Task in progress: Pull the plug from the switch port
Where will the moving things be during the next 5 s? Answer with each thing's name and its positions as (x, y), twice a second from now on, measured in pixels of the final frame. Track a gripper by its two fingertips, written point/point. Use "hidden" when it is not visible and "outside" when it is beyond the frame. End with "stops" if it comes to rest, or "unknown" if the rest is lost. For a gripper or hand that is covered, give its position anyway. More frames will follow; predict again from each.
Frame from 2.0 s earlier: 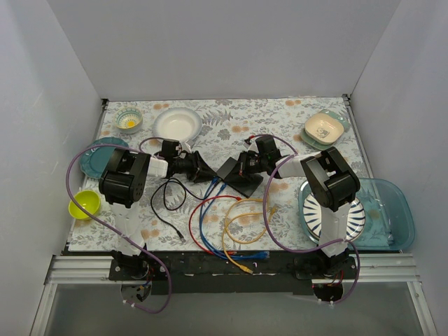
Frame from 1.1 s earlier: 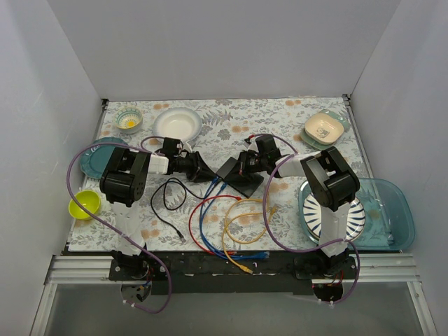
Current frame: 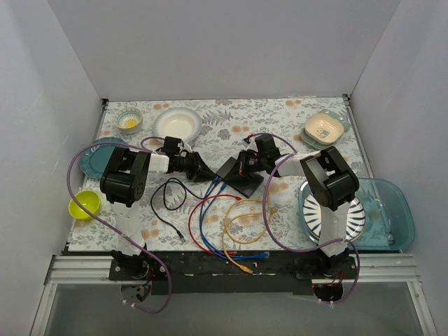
black network switch: (239, 177) (239, 177) (241, 176) (242, 174) (243, 174) (244, 173) (245, 173) (246, 173) stops
black cable: (176, 201) (176, 201) (177, 201) (179, 200) (181, 202) (183, 204) (185, 207) (185, 207) (187, 206) (187, 205) (188, 201)
blue ethernet cable: (216, 228) (216, 228) (216, 228) (217, 227) (218, 227) (220, 227) (223, 229) stops
blue ethernet cable: (218, 230) (218, 230) (219, 230) (220, 229) (220, 229) (225, 230) (230, 233) stops
robot's left gripper: (214, 178)/(216, 176) (214, 178)/(216, 176) (215, 177)/(216, 176) (211, 180)/(212, 180) (211, 186)/(211, 185) (219, 193)/(220, 192) (207, 183)/(217, 168) (218, 182)/(228, 172) (222, 187)/(226, 182) (222, 185)/(225, 180) (220, 177)/(224, 171)
robot's right gripper: (225, 179)/(225, 179) (225, 179)/(225, 179) (224, 185)/(224, 185) (224, 181)/(224, 181) (238, 167)/(239, 167) (240, 163)/(240, 163) (241, 169)/(242, 170) (234, 172)/(234, 172) stops

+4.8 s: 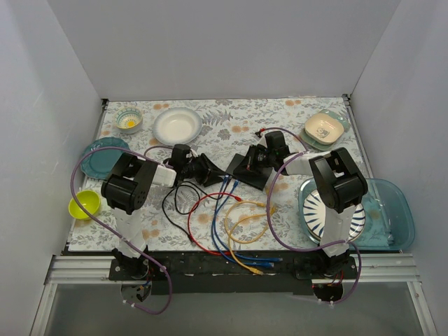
robot's left gripper: (222, 179)/(225, 173) (221, 176)/(225, 170) (225, 177)/(228, 173) (225, 177)/(228, 174) (225, 177)/(227, 176) (225, 177)/(227, 176) (226, 177)/(227, 176) (222, 185)/(223, 184) (197, 175)/(201, 170) (224, 169)/(228, 166) (228, 177)/(232, 174)
robot's right gripper: (234, 171)/(234, 171) (235, 170)/(235, 170) (237, 168)/(238, 169) (238, 169)/(239, 169) (239, 169)/(239, 170) (239, 173)/(239, 173) (234, 178)/(234, 178) (233, 176)/(233, 176) (235, 163)/(238, 163) (242, 162)/(243, 162) (242, 163)/(243, 164)

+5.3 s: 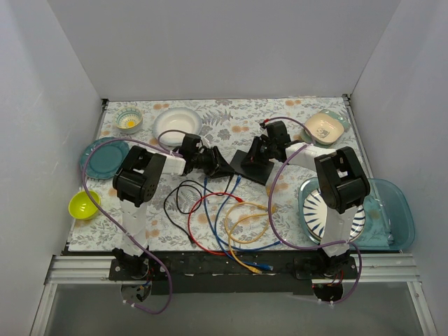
robot's right gripper: (242, 163)/(243, 164) (241, 164)/(242, 164) (241, 168)/(241, 168) (237, 176)/(237, 176) (246, 160)/(246, 160) (247, 160)/(247, 160) (247, 160)/(247, 160) (247, 161)/(247, 161) (247, 161)/(247, 161) (247, 161)/(247, 161) (237, 174)/(237, 174)

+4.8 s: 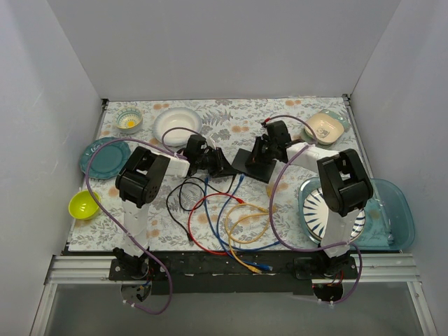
black cable: (192, 198) (192, 198) (192, 198) (190, 201) (183, 200) (189, 195) stops
robot's left gripper: (235, 174)/(236, 173) (235, 174)/(237, 173) (234, 177)/(235, 177) (220, 182)/(222, 181) (208, 170)/(213, 164) (235, 175)/(247, 164) (223, 163)/(240, 153) (241, 173)/(250, 167) (245, 176)/(250, 173) (247, 170)/(251, 168) (248, 171)/(251, 168)
robot's right gripper: (246, 163)/(246, 163) (238, 179)/(238, 179) (239, 176)/(239, 176) (244, 169)/(244, 169) (259, 158)/(259, 158) stops

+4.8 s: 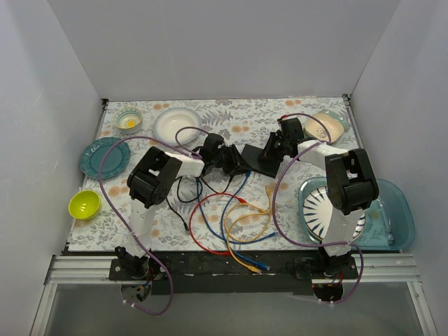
black cable: (192, 193) (192, 193) (192, 193) (192, 193) (192, 193) (191, 194) (186, 195) (182, 195) (182, 195) (181, 194) (148, 188)
blue ethernet cable: (221, 232) (221, 232) (221, 232) (221, 232) (221, 231) (221, 230) (220, 229) (220, 228) (220, 228) (215, 229) (177, 217)
blue ethernet cable: (239, 218) (239, 218) (239, 218) (239, 218) (238, 218) (236, 220) (230, 222) (227, 221) (227, 221) (221, 221) (206, 220)
red ethernet cable: (209, 221) (209, 221) (209, 221) (209, 221) (209, 221) (209, 221) (209, 221) (209, 221) (209, 221) (208, 220) (192, 225)
yellow ethernet cable: (244, 236) (244, 236) (244, 236) (244, 236) (244, 236) (243, 236) (242, 236) (242, 236) (242, 236) (238, 234) (201, 221)
yellow ethernet cable: (249, 217) (249, 217) (249, 217) (249, 217) (249, 217) (249, 217) (248, 218) (248, 218) (248, 218) (239, 214) (188, 202)
robot's left gripper: (248, 170)/(251, 168) (248, 171)/(251, 169) (248, 171)/(250, 170) (248, 171)/(250, 170) (247, 172)/(249, 171) (242, 178)/(244, 177) (199, 161)/(205, 153) (236, 170)/(246, 169) (262, 242)/(266, 245) (260, 234)/(263, 236) (207, 202)/(212, 200)
robot's right gripper: (259, 158)/(259, 158) (259, 158)/(259, 158) (259, 158)/(259, 159) (256, 165)/(257, 165) (252, 177)/(252, 177) (253, 173)/(253, 173) (256, 158)/(256, 158) (261, 156)/(262, 156) (272, 162)/(273, 163) (279, 165)/(280, 165) (275, 170)/(277, 170)

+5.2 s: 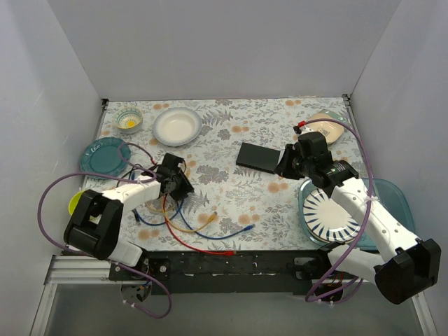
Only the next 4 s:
black network switch: (258, 158) (258, 158) (258, 158) (258, 159) (248, 167) (237, 177) (229, 174) stops
blue ethernet cable: (155, 210) (146, 213) stops
blue ethernet cable: (199, 219) (192, 211) stops
red ethernet cable: (183, 228) (158, 227) stops
yellow ethernet cable: (180, 213) (171, 209) stops
yellow ethernet cable: (160, 195) (148, 195) stops
robot's left gripper: (186, 195)/(192, 191) (166, 176)/(178, 166) (215, 154)/(220, 150) (227, 144)/(230, 143) (233, 159)/(235, 158) (212, 181)/(215, 180) (201, 173)/(208, 169) (183, 136)/(205, 123) unknown
robot's right gripper: (275, 170)/(276, 170) (274, 168)/(278, 168) (287, 167)/(287, 167) (284, 164)/(284, 164) (276, 164)/(276, 164) (256, 176)/(256, 176) (249, 175)/(249, 175) (244, 144)/(267, 144) unknown

